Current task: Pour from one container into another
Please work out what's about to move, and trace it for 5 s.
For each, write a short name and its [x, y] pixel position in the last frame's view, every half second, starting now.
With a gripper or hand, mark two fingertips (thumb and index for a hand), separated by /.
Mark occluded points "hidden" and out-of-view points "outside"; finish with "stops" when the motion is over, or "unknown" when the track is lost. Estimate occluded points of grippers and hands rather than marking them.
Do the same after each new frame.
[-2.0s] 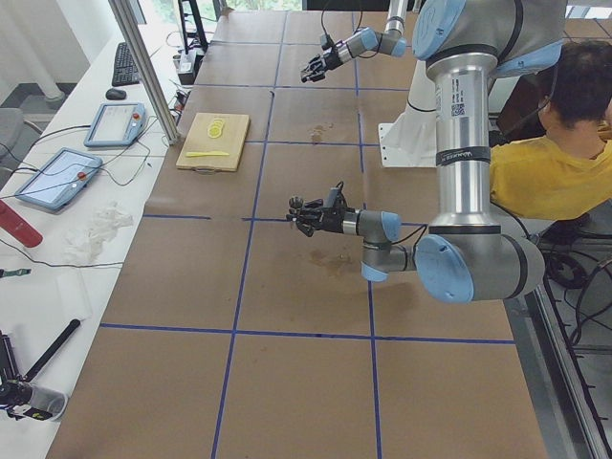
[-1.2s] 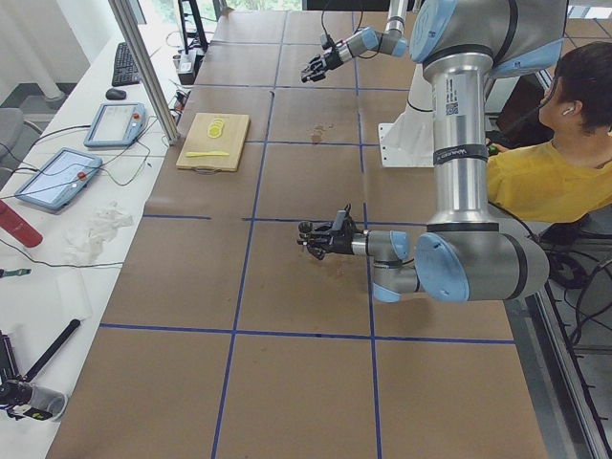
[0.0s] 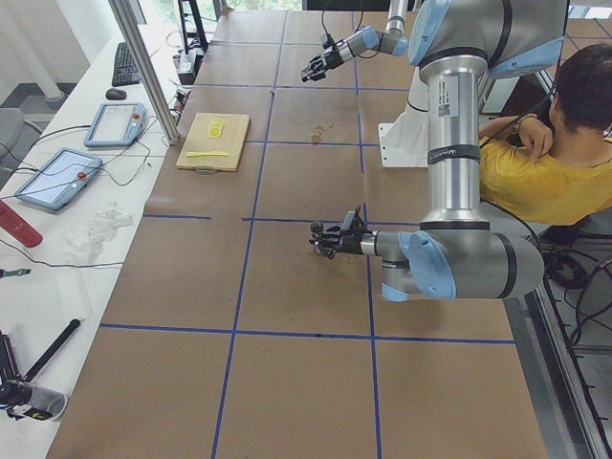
person's hand: [526, 148]/[534, 159] [515, 148]/[517, 156] [505, 147]/[500, 153] [495, 146]/[484, 150] [494, 146]/[487, 146] [493, 146]/[491, 141] [491, 146]/[493, 138] outside outside outside outside
robot's left gripper: [310, 241]/[312, 237] [311, 242]/[313, 237] [312, 243]/[315, 236] [312, 248]/[320, 232] [315, 252]/[324, 232] [328, 255]/[338, 234] [336, 262]/[346, 239] [330, 278]/[340, 253] [315, 284]/[326, 258] [289, 288]/[300, 263] [257, 292]/[269, 269]

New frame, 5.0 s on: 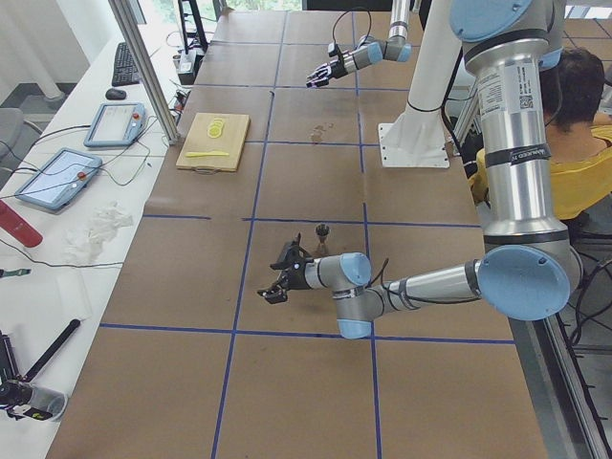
robot's left gripper: [259, 292]/[271, 269] [233, 289]/[247, 266] [229, 285]/[243, 261] [227, 281]/[242, 257] [227, 278]/[241, 255] [227, 277]/[241, 253] stops
robot's right gripper: [307, 87]/[308, 82] [308, 90]/[309, 85] [308, 93]/[309, 87] [308, 94]/[309, 88] [308, 95]/[309, 89] [308, 95]/[309, 89] [308, 95]/[310, 87] [309, 95]/[312, 85] [310, 95]/[312, 85] [316, 93]/[318, 83] [327, 91]/[327, 81]

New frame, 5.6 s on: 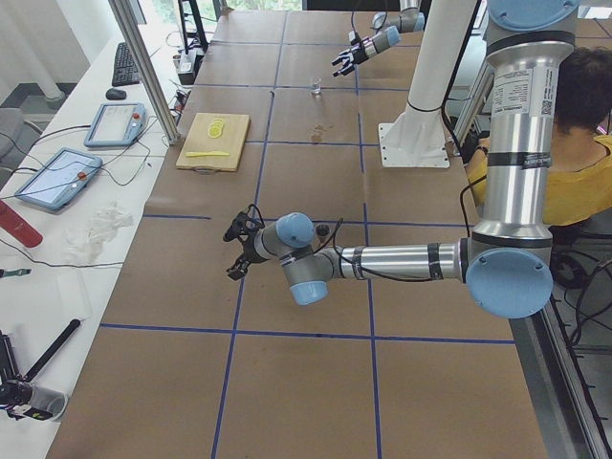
robot's left gripper: [230, 272]/[244, 248] [223, 280]/[239, 257] [203, 292]/[221, 268] [200, 286]/[218, 258] [216, 269]/[235, 241] [225, 292]/[244, 262] [230, 306]/[250, 277] [233, 317]/[253, 287] [245, 334]/[259, 302] [243, 322]/[254, 289] [242, 311]/[253, 278]
robot's right gripper: [334, 78]/[333, 68] [334, 65]/[332, 56] [326, 58]/[324, 48] [310, 41]/[308, 32] [302, 18]/[300, 9] [302, 9]/[301, 3] [306, 4]/outside [314, 7]/[314, 1] [315, 13]/[314, 7] stops

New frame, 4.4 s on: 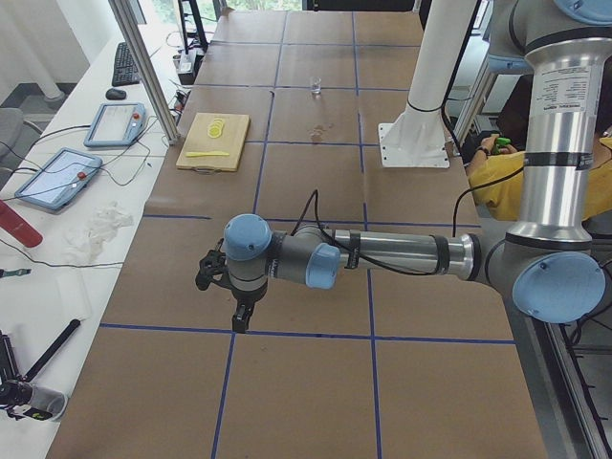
robot's left gripper: [244, 326]/[256, 293] [241, 311]/[253, 278] [245, 316]/[255, 283] [250, 323]/[259, 288] [265, 338]/[271, 302] [257, 334]/[265, 298] [254, 336]/[263, 300] [262, 343]/[268, 306] [269, 342]/[275, 306] [275, 342]/[280, 306] [276, 340]/[280, 305]
robot's right gripper: [318, 15]/[318, 9] [319, 14]/[318, 8] [317, 15]/[315, 9] [312, 22]/[308, 16] [308, 25]/[305, 19] [311, 26]/[308, 20] [309, 18]/[307, 12] [310, 20]/[307, 14] [313, 23]/[310, 17] [314, 21]/[311, 15] [316, 19]/[313, 13]

